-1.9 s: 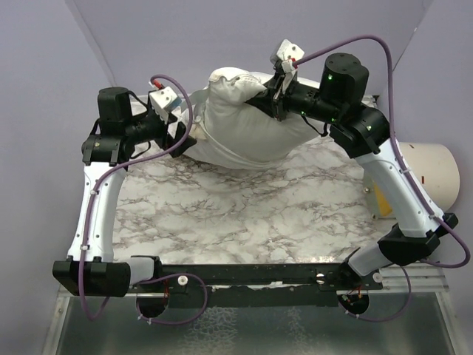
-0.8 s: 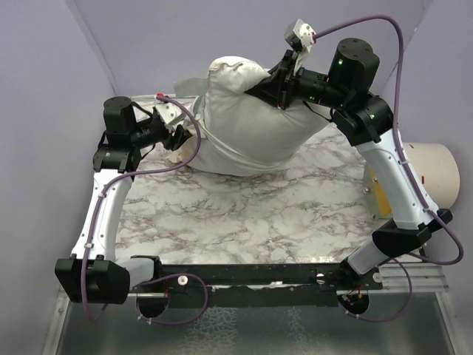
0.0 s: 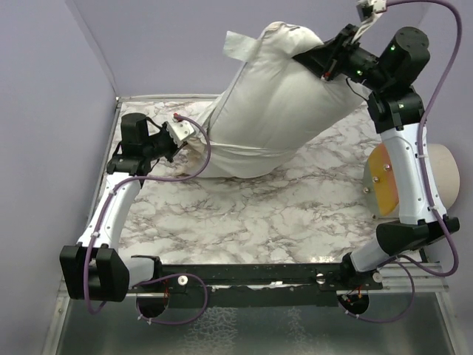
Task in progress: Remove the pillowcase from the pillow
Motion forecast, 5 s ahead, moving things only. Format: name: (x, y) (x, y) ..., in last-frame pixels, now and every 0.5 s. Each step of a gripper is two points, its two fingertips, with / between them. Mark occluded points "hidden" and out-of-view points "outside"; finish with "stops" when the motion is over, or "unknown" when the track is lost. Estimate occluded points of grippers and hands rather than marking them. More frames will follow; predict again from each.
white pillow: (275, 105) (263, 111) (248, 121) (246, 121) (234, 99) (230, 96) (229, 95) (227, 94) (223, 93) (206, 96) (181, 96)
grey pillowcase with cream ruffle: (236, 156) (246, 157) (249, 158) (249, 158) (253, 148) (253, 144) (254, 143) (254, 143) (254, 143) (247, 146) (217, 149)
robot's left gripper: (188, 140)/(188, 141) (174, 112)/(190, 134) (173, 71)/(195, 101) (191, 84)/(192, 86) (167, 55)/(168, 55) (155, 56)/(156, 57) (153, 56)/(154, 57) (152, 56)/(153, 57) (148, 58)/(149, 59) (118, 58)/(119, 58) (70, 51)/(71, 51)
robot's right gripper: (296, 53)/(298, 51) (309, 39)/(310, 37) (210, 90)/(211, 88) (203, 103)/(210, 82) (297, 117)/(311, 98) (292, 142)/(304, 132) (290, 130)/(294, 126) (283, 133)/(289, 125) (287, 131)/(287, 130) (296, 145)/(297, 145) (302, 165)/(304, 166)

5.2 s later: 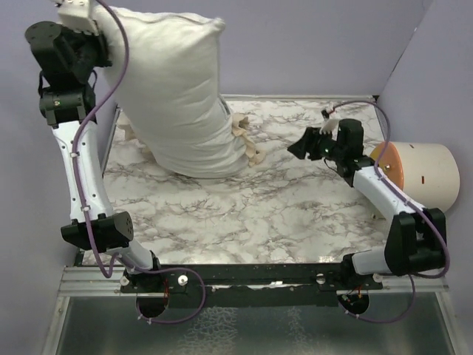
white pillow: (174, 92) (218, 102) (234, 124) (247, 122) (259, 126) (259, 131) (261, 134) (263, 131) (269, 123) (281, 110) (291, 102)
grey pillowcase with cream ruffle: (198, 150) (202, 157) (200, 158) (200, 155) (203, 152) (201, 152) (199, 153) (199, 153) (195, 151) (188, 149) (185, 148)
robot's left gripper: (104, 34)/(106, 34) (185, 46)/(186, 47) (225, 72)/(226, 73) (171, 69)/(195, 94) (152, 121)/(167, 143) (150, 138)/(162, 158) (144, 127)/(155, 149) (155, 155)/(157, 162) (143, 147)/(144, 147) (103, 144)/(104, 144) (89, 142)/(89, 142)
robot's right gripper: (288, 148)/(299, 147) (264, 80)/(284, 41) (230, 101)/(246, 70) (280, 83)/(284, 79) (286, 101)/(288, 96) (289, 105)/(291, 100) (291, 111)/(293, 106) (290, 107)/(292, 102) (305, 79)/(308, 75) (340, 48)/(345, 47) (366, 38)/(371, 37)

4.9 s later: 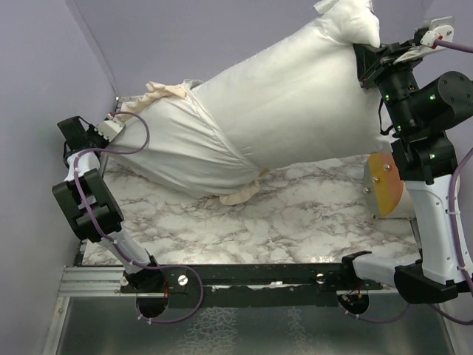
white pillow: (288, 104) (299, 99) (375, 102) (352, 104) (330, 104) (321, 104) (274, 138) (266, 137) (271, 143) stops
grey pillowcase with cream ruffle: (185, 146) (186, 152) (188, 170) (191, 169) (209, 157) (219, 164) (220, 164) (218, 140) (218, 135) stops
robot's left gripper: (93, 143)/(93, 143) (89, 150)/(89, 151) (85, 154)/(86, 154) (118, 117)/(119, 118) (190, 66)/(202, 80) (148, 72)/(174, 85) (132, 114)/(158, 123) (132, 126)/(158, 134) (135, 132)/(160, 138) (143, 153)/(167, 156) (148, 169)/(171, 170)
robot's right gripper: (361, 39)/(366, 38) (383, 30)/(388, 29) (430, 17)/(436, 17) (385, 23)/(390, 23) (339, 43)/(343, 42) (340, 17)/(344, 16) (211, 180)/(213, 177) (215, 190)/(232, 177) (236, 161)/(259, 144) (297, 168)/(329, 166) (340, 163)/(368, 174)

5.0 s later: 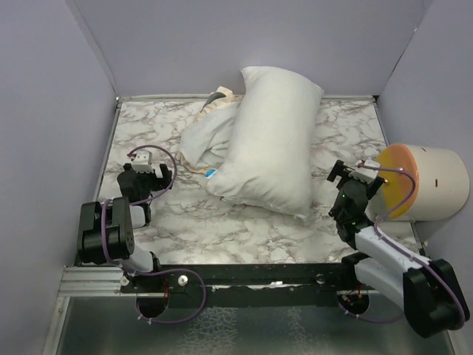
robot's right gripper: (341, 163)/(368, 175) (312, 170)/(337, 168) (310, 164)/(335, 161) (309, 164)/(334, 161) (308, 164)/(332, 160) (308, 164)/(332, 160) (308, 164)/(332, 160) (308, 164)/(332, 160) (310, 164)/(335, 161) (310, 168)/(335, 164) (306, 163)/(331, 158)

